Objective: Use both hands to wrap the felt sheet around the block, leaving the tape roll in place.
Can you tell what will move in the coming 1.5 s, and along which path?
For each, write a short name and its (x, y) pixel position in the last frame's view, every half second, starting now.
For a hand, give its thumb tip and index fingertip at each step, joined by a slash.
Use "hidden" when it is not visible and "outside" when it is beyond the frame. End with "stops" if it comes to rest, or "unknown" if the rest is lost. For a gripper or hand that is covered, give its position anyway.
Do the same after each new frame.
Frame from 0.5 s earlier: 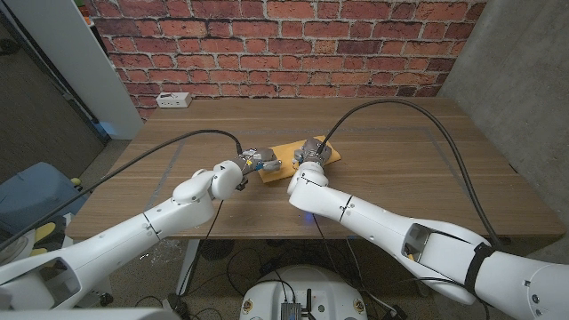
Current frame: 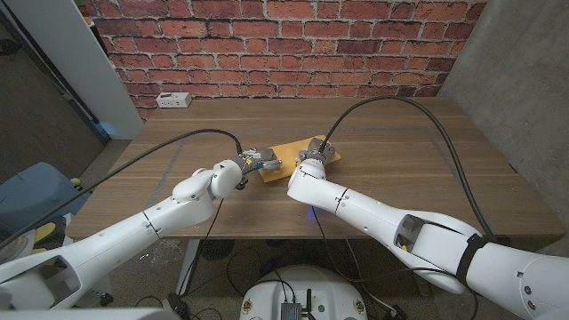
left robot hand: (281, 162)/(275, 164) (280, 162)/(275, 164) (281, 152)/(280, 147) (277, 137)/(278, 126)
right robot hand: (297, 162)/(308, 154) (300, 163)/(310, 152) (305, 148)/(312, 139) (310, 131)/(313, 122)

